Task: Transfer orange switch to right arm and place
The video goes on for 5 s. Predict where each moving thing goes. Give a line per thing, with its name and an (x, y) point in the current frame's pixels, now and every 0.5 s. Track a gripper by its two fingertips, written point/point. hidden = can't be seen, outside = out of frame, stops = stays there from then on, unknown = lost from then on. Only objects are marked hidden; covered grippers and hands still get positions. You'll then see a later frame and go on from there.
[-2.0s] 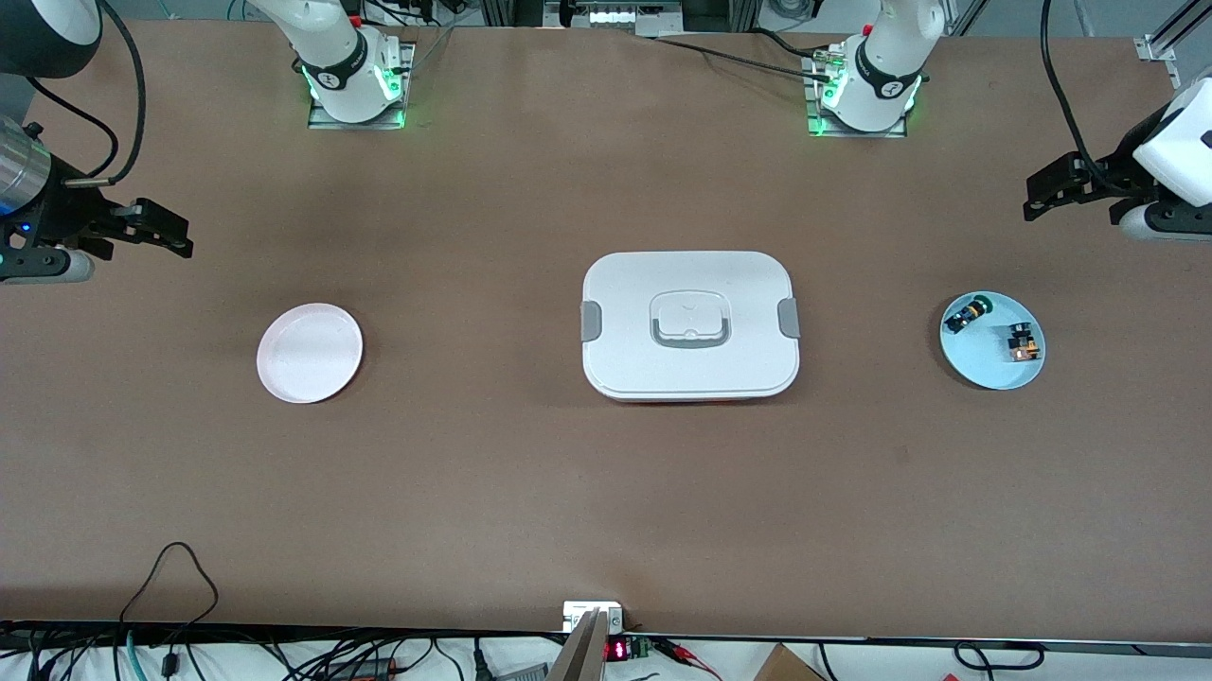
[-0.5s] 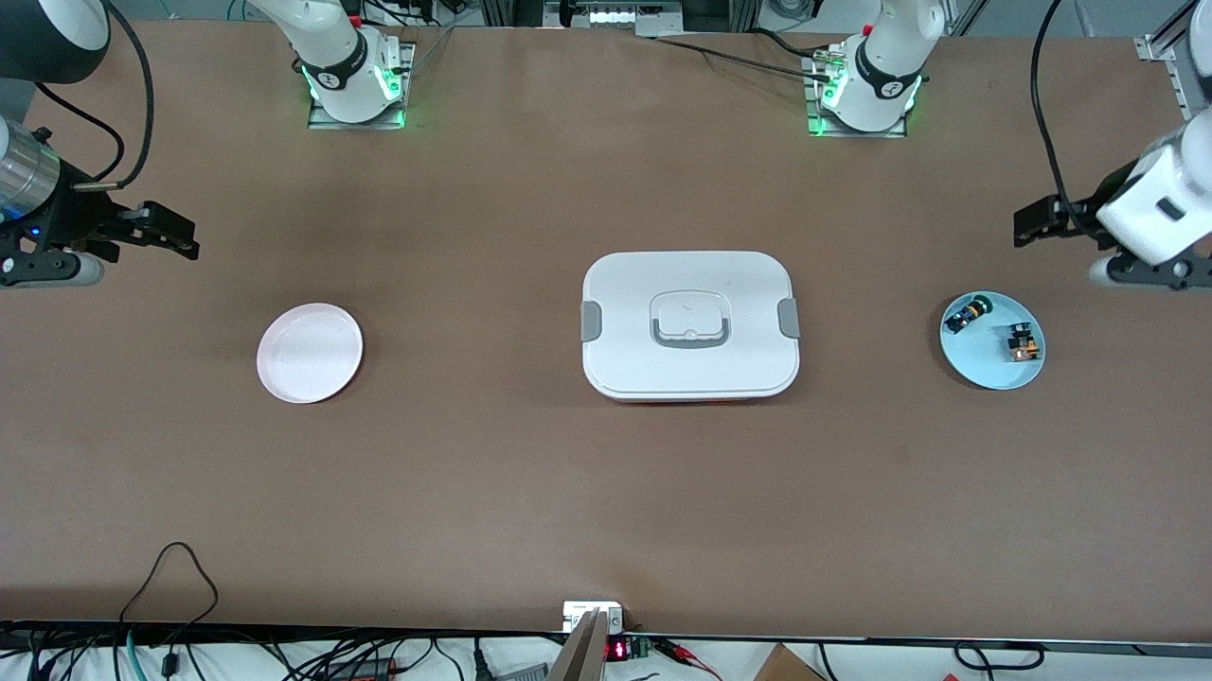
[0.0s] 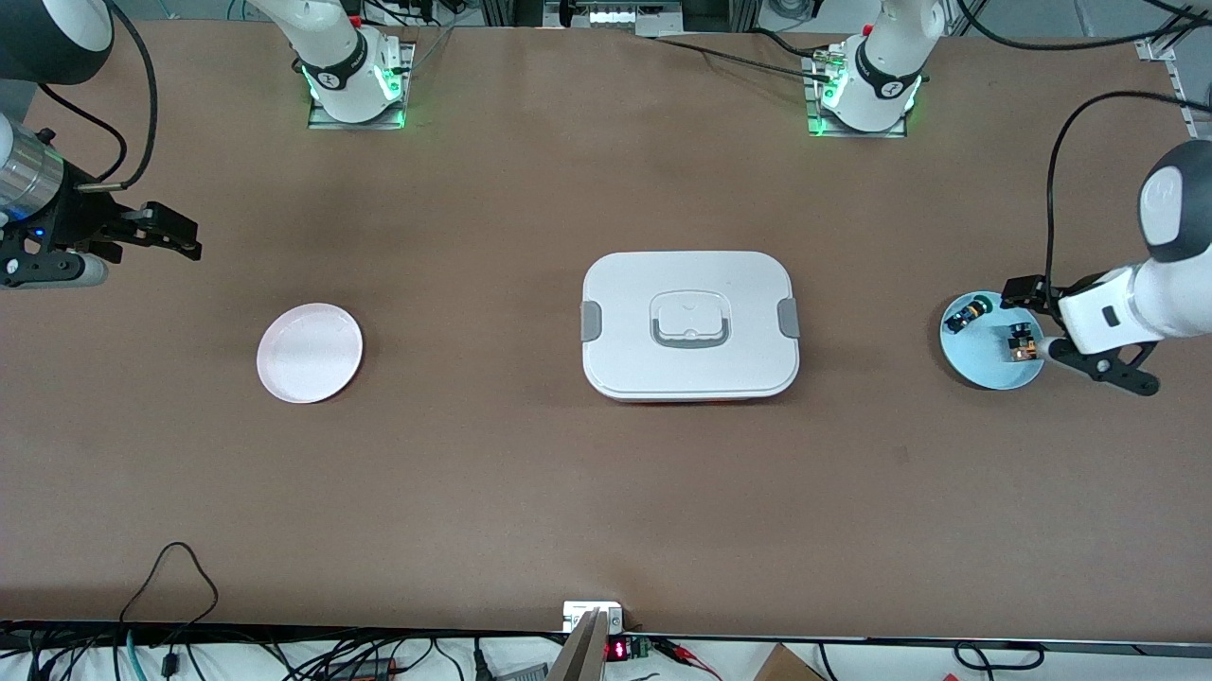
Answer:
robot's left gripper: (1005, 302)/(1064, 327) (996, 309)/(1032, 353) (1024, 323)/(1039, 372) (1032, 325)/(1042, 373) (1026, 324)/(1035, 372) (1023, 326)/(1035, 374) (1029, 319)/(1054, 364) (1019, 313)/(1037, 360) (1021, 320)/(1039, 367) stops
robot's right gripper: (126, 257)/(198, 255) (121, 256)/(193, 255) (124, 257)/(196, 255) (178, 261)/(242, 255) (221, 265)/(276, 257) (322, 273)/(355, 255) (445, 257)/(453, 232) (537, 272)/(535, 245) (618, 259)/(621, 232) (653, 272)/(660, 246) (668, 276)/(674, 252)

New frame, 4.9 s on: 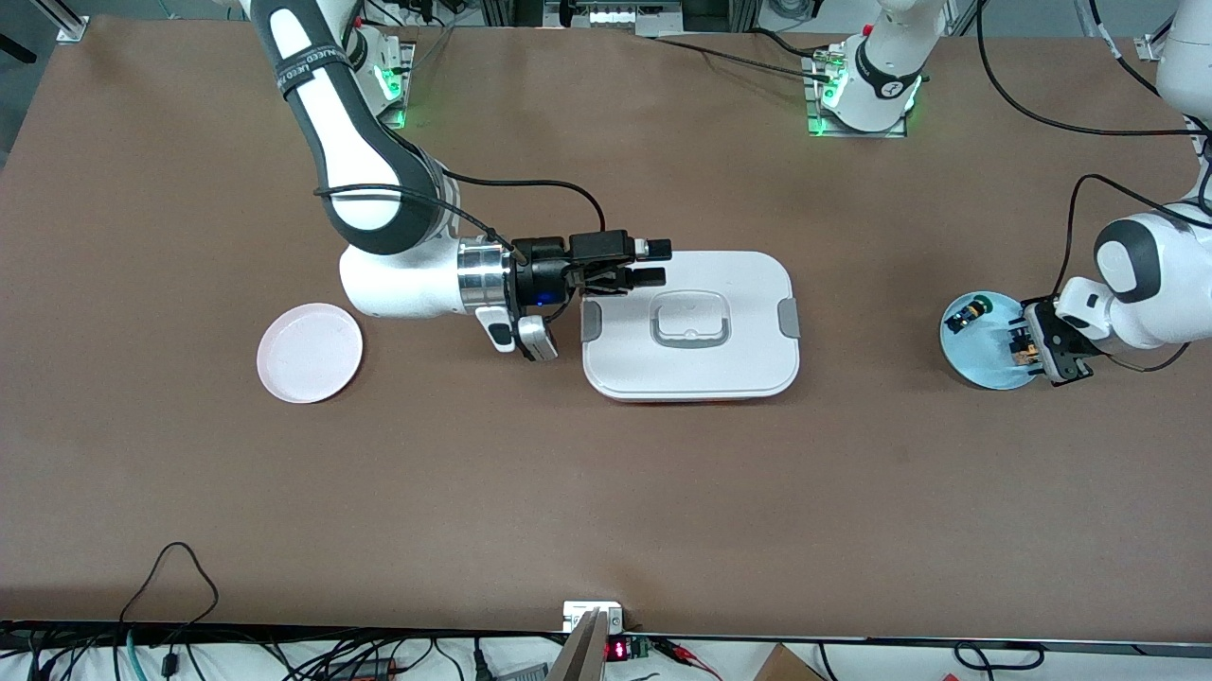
orange and black switch: (1023, 342) (1023, 342) (1017, 343) (975, 349) (920, 335) (846, 309) (764, 294) (717, 292) (699, 298) (687, 300) (682, 301)
robot's left gripper: (1014, 325)/(1032, 371) (1013, 328)/(1029, 368) (1016, 333)/(1030, 368) (982, 336)/(998, 371) (904, 319)/(910, 362) (869, 281)/(865, 331) (754, 263)/(747, 318) (712, 261)/(707, 319) (693, 266)/(689, 323) stops
robot's right gripper: (668, 275)/(674, 250) (668, 281)/(675, 258) (672, 282)/(680, 258) (674, 279)/(683, 256) (675, 279)/(683, 255) (673, 291)/(676, 272) (688, 280)/(693, 263) (691, 281)/(696, 265) (693, 283)/(699, 269) (688, 291)/(693, 278) (680, 301)/(683, 293)

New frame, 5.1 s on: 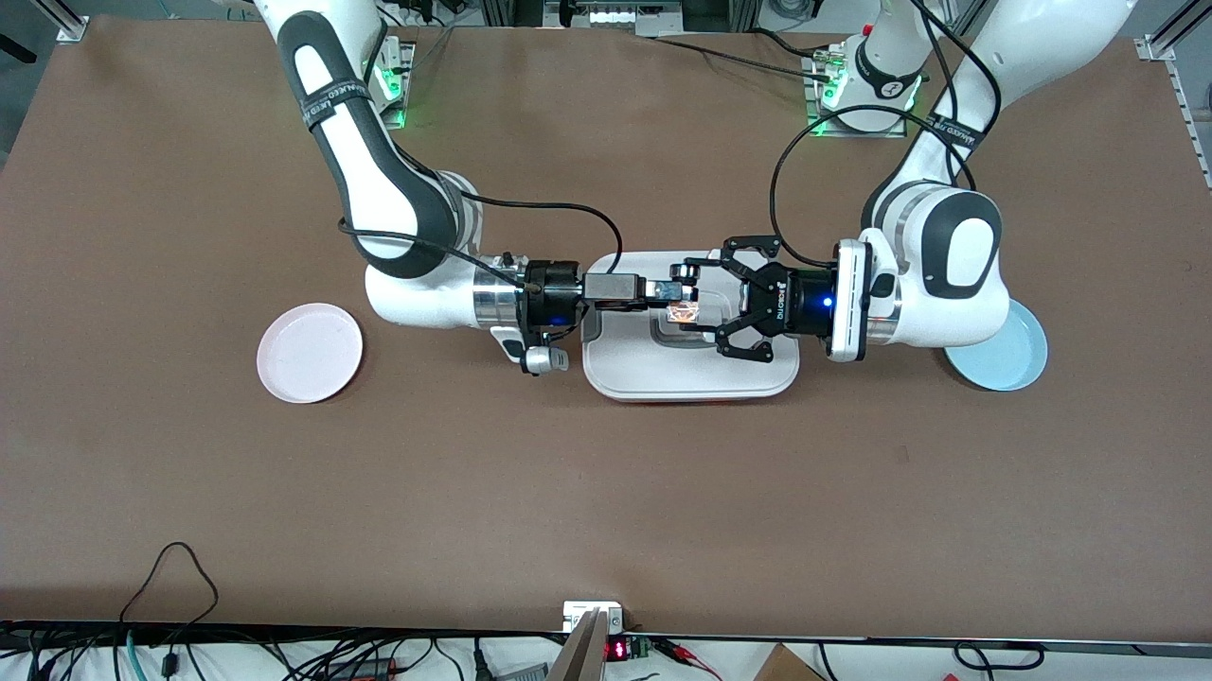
orange and black switch: (682, 303) (682, 304) (663, 313) (638, 324) (613, 334) (504, 329) hidden hidden (314, 352) stops
robot's left gripper: (685, 266)/(682, 324) (684, 271)/(681, 328) (685, 269)/(682, 329) (743, 296)/(745, 372) (870, 337)/(885, 397) (965, 330)/(986, 381) (1053, 325)/(1098, 363) (1048, 281)/(1111, 298) (1005, 234)/(1075, 230) (1034, 227)/(1108, 217) (1041, 229)/(1115, 219)
robot's right gripper: (682, 299)/(686, 291) (694, 296)/(696, 293) (694, 296)/(696, 293) (689, 303)/(691, 298) (620, 332)/(628, 325) (502, 329)/(514, 317) (391, 340)/(400, 323) (312, 366)/(317, 347) (305, 364)/(309, 347) (299, 369)/(307, 341) (253, 371)/(290, 326)

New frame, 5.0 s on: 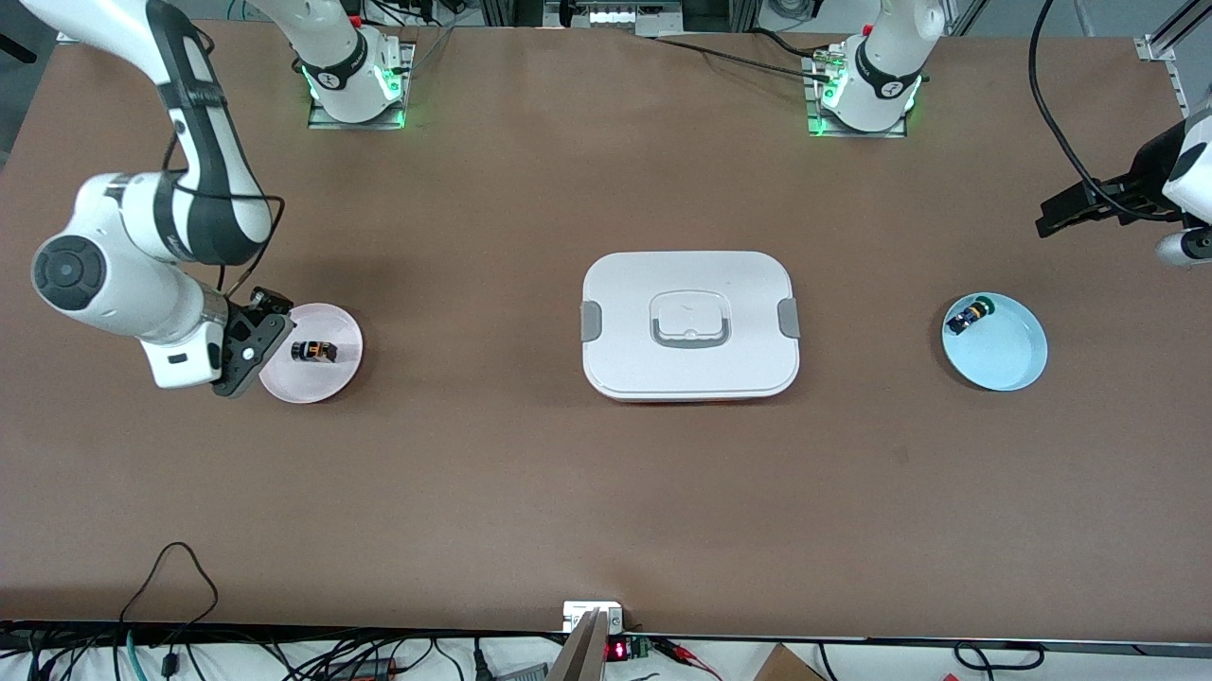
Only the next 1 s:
robot's right gripper: (254, 373)/(290, 327) (263, 307)/(321, 287) (138, 273)/(207, 268)

